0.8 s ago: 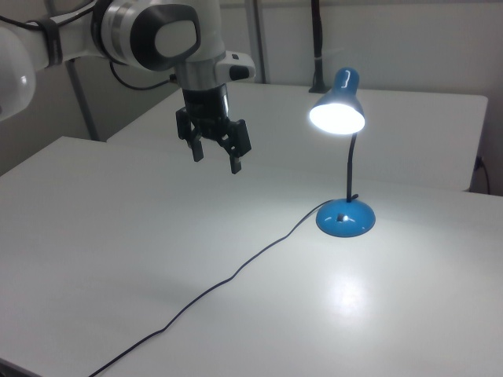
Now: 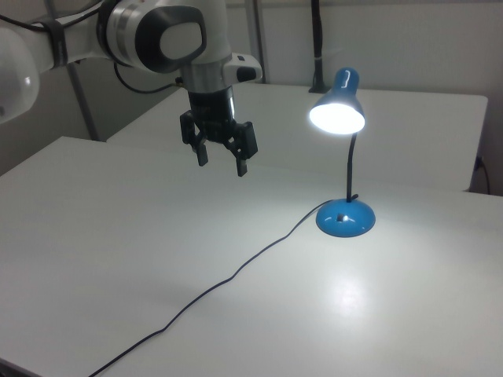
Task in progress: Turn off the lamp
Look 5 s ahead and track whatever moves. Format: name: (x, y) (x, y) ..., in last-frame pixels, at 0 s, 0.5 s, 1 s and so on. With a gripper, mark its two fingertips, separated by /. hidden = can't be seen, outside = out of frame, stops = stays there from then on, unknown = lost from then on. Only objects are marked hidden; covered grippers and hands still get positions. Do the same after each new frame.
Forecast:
gripper: (243, 174)/(207, 164) (240, 178)/(221, 175) (246, 186)/(246, 186) (299, 199)/(299, 199) (327, 213)/(327, 213) (335, 216)/(335, 216) (339, 214)/(339, 214) (341, 218)/(340, 218) (340, 220)/(340, 220) (310, 195)/(310, 195) (226, 182)/(207, 177)

